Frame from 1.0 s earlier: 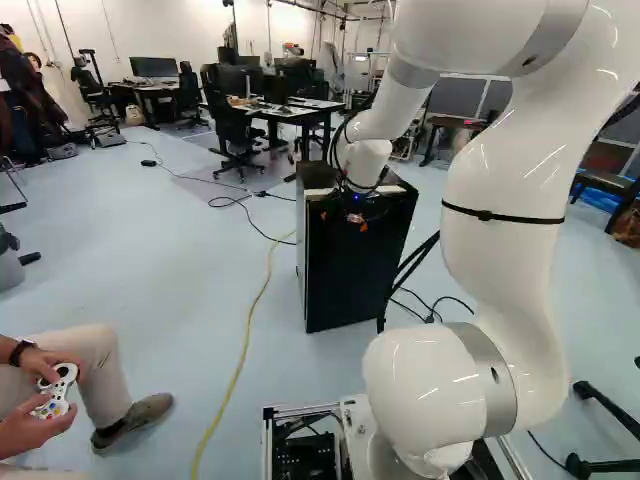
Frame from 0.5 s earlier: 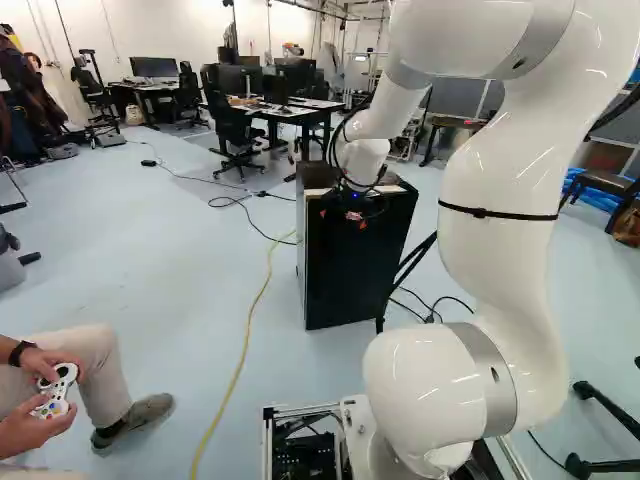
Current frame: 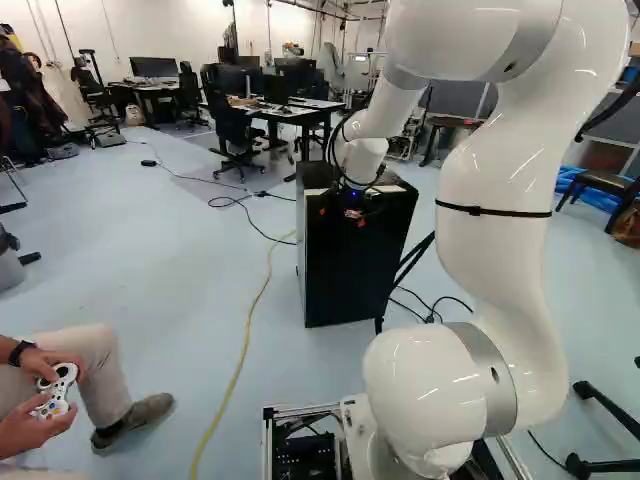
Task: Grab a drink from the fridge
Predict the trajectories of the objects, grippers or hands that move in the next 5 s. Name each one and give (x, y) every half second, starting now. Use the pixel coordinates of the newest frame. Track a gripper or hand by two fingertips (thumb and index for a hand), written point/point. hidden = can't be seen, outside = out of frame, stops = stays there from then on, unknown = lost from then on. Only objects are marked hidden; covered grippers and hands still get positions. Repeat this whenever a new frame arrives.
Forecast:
hand on the right: (57, 380)/(83, 378) (53, 381)/(82, 378) (44, 383)/(81, 377) (44, 384)/(81, 377) (47, 384)/(81, 377) (51, 383)/(82, 377) (47, 386)/(80, 376) (52, 383)/(81, 377) (55, 381)/(82, 377) stops
robot's right gripper: (324, 212)/(358, 223) (323, 210)/(357, 221) (324, 214)/(358, 225) (326, 216)/(362, 226) (330, 206)/(368, 213) (331, 189)/(369, 193) (329, 170)/(367, 170) (332, 167)/(369, 165) (330, 175)/(366, 172) stops

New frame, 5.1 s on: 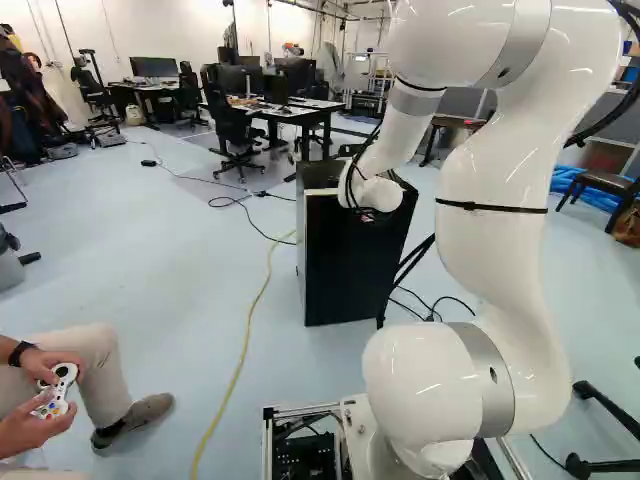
hand on the left: (48, 396)/(75, 404) (53, 394)/(75, 405) (46, 409)/(74, 403) (47, 407)/(74, 404) (47, 405)/(74, 405) (58, 407)/(75, 403) (57, 411)/(73, 406) (55, 411)/(71, 407) (52, 409)/(67, 407) stops
robot's right gripper: (332, 177)/(365, 176) (334, 173)/(366, 172) (334, 171)/(366, 170) (337, 171)/(361, 170) (343, 166)/(355, 166) (344, 157)/(356, 157) (344, 157)/(356, 156) (343, 158)/(356, 158) (342, 163)/(355, 163) (341, 175)/(355, 174) (341, 190)/(357, 189)

